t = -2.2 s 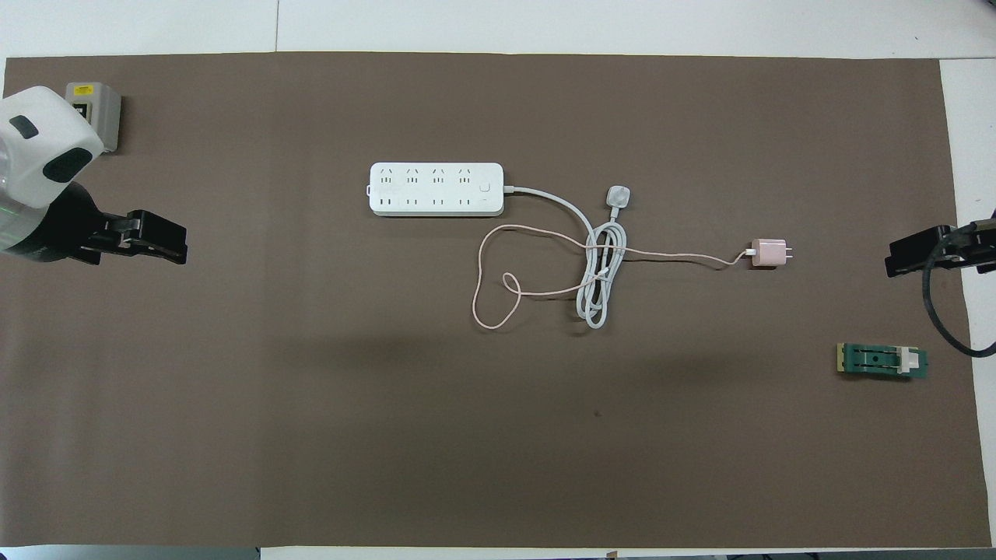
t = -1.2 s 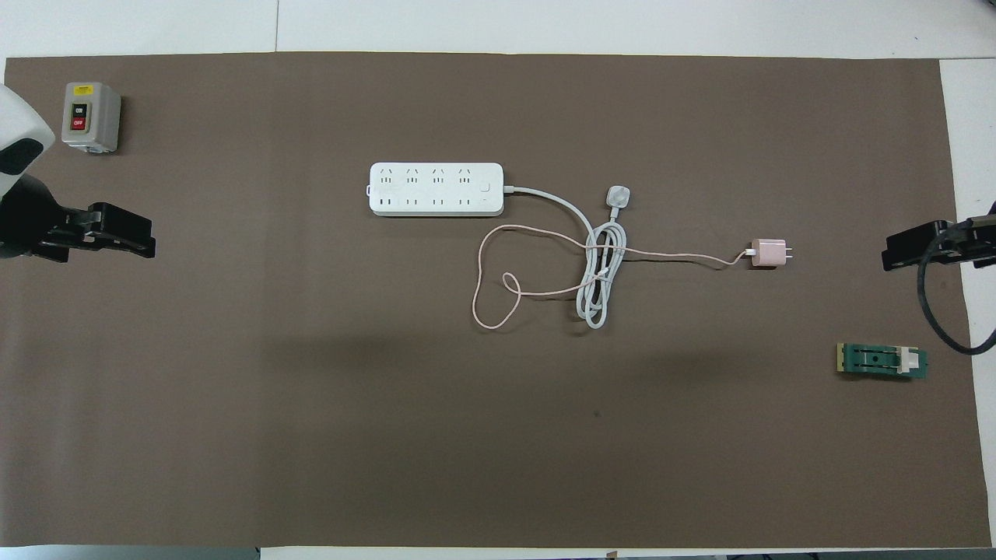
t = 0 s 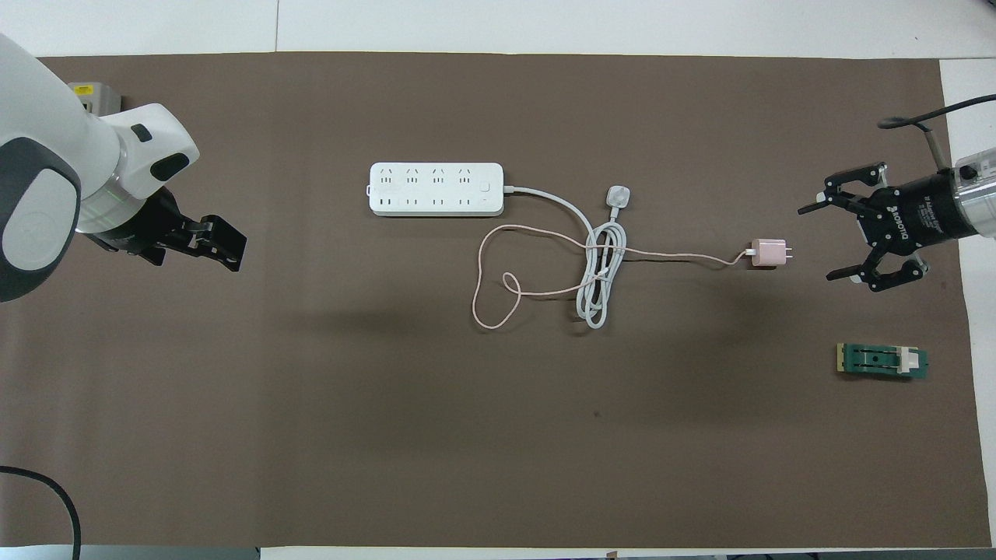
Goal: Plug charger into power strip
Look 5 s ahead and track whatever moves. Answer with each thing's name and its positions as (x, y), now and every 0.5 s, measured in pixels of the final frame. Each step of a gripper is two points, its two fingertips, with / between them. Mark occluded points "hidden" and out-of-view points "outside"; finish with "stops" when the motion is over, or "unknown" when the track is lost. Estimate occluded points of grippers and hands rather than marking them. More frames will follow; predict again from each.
pink charger with cable: (769, 252) (769, 252) (769, 252) (769, 252) (769, 252) (768, 257) (764, 262) (747, 247) (704, 221) (617, 207) (528, 195)
robot's left gripper: (233, 263)/(162, 258) (271, 259)/(210, 257) (322, 231)/(293, 247) (333, 209)/(324, 229) (323, 177)/(337, 203) (373, 178)/(382, 199) (386, 199)/(393, 218) (399, 199)/(406, 218) (399, 198)/(406, 218) (397, 195)/(406, 215) (395, 206)/(404, 224)
robot's right gripper: (828, 272)/(802, 212) (803, 255)/(794, 195) (787, 265)/(780, 208) (774, 283)/(764, 229) (778, 292)/(770, 239) (777, 287)/(771, 236) (769, 278)/(766, 249) (747, 263)/(742, 234) (716, 236)/(708, 204) (623, 221)/(614, 187) (524, 214)/(520, 179)

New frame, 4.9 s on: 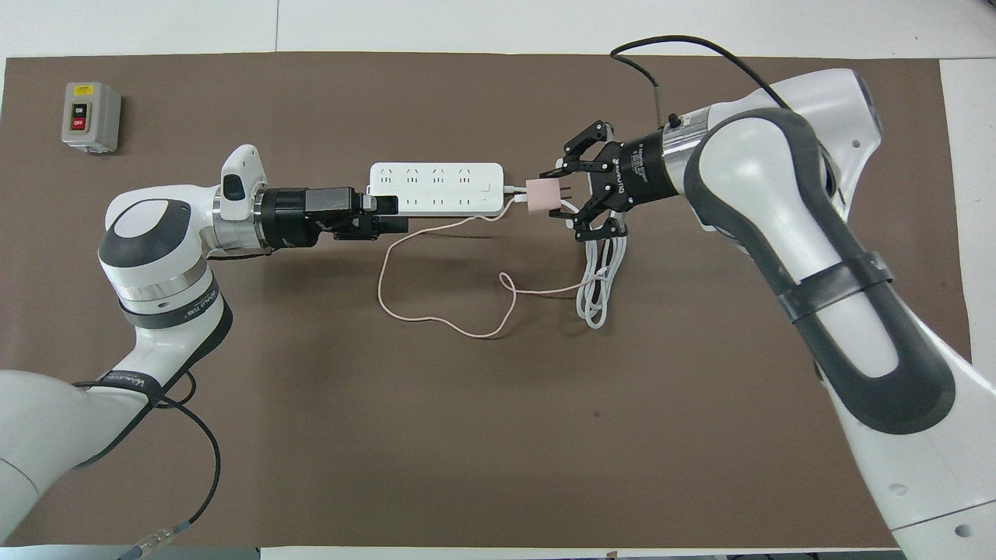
pink charger with cable: (543, 194) (473, 198) (435, 205) (415, 213) stops
robot's left gripper: (395, 204)/(405, 222) (395, 208)/(405, 225) (395, 208)/(405, 225) (380, 205)/(392, 222) (298, 203)/(320, 219) (273, 190)/(296, 204) (343, 185)/(354, 200) (377, 190)/(386, 205) (386, 195)/(395, 210) (387, 197)/(398, 212) (392, 200)/(403, 214)
robot's right gripper: (546, 214)/(541, 179) (477, 218)/(475, 183) (442, 225)/(440, 191) (423, 234)/(421, 199) stops

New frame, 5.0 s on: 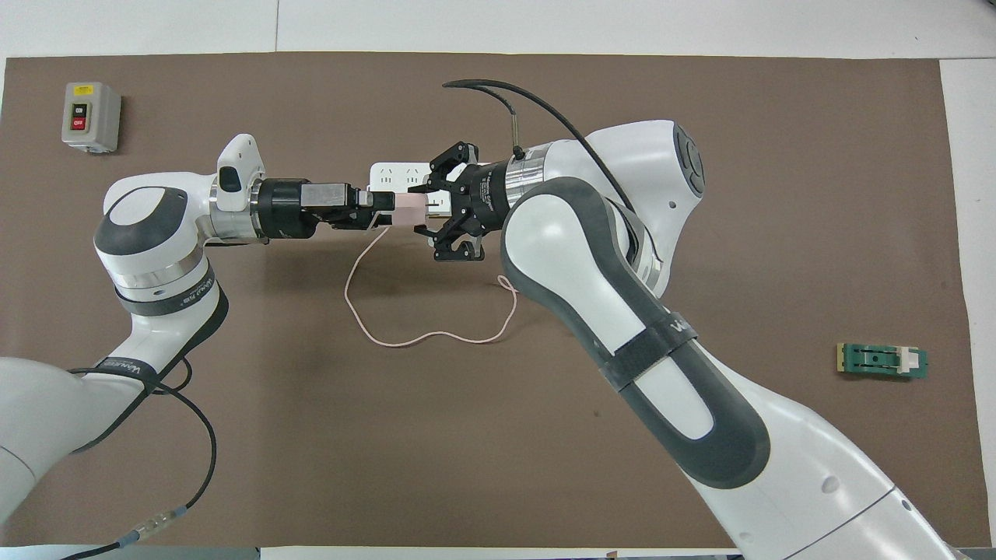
pink charger with cable: (409, 210) (408, 209) (406, 207) (405, 207) (382, 199) (302, 200) (224, 204) (184, 265) (169, 264) (177, 240) (209, 219)
robot's left gripper: (392, 200)/(403, 214) (395, 200)/(405, 214) (406, 204)/(409, 209) (404, 205)/(408, 210) (381, 195)/(385, 201) (271, 175)/(272, 187) (227, 200)/(218, 215) (195, 259)/(177, 270) (179, 258)/(155, 265) (186, 234)/(162, 243) (219, 207)/(198, 218)
robot's right gripper: (418, 229)/(416, 193) (416, 228)/(414, 192) (415, 226)/(413, 190) (426, 234)/(427, 168) (500, 206)/(500, 138) (627, 217)/(614, 148) (717, 239)/(680, 178) (761, 245)/(707, 201) (809, 230)/(742, 213) (895, 213)/(821, 217) (940, 247)/(859, 254)

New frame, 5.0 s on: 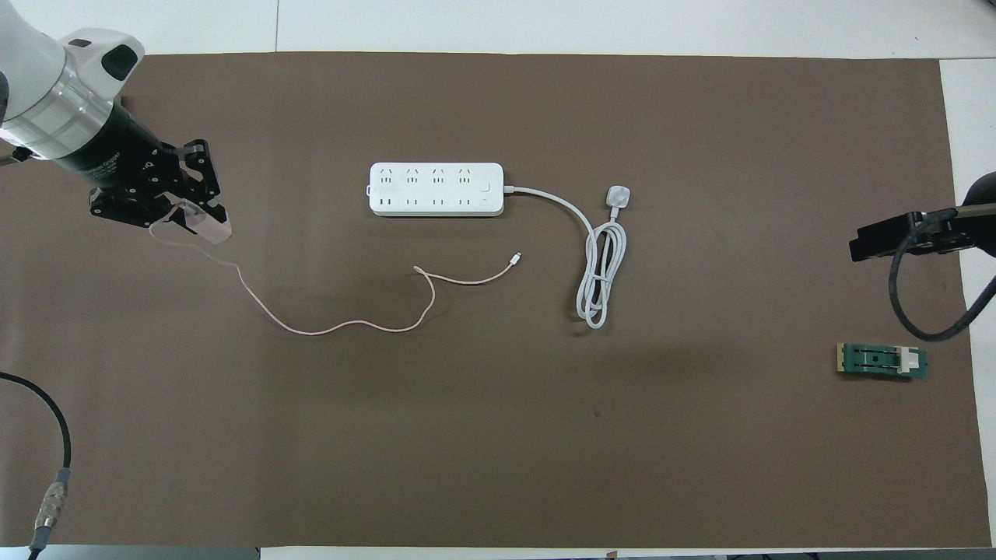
pink charger with cable: (207, 222) (235, 176) (309, 170) (358, 184) (373, 191) (373, 191) (379, 191) (383, 193) stops
robot's left gripper: (219, 213)/(197, 224) (242, 167)/(225, 185) (308, 160)/(302, 181) (354, 176)/(353, 195) (367, 181)/(368, 200) (367, 180)/(369, 198) (372, 179)/(373, 198) (377, 181)/(379, 199) stops

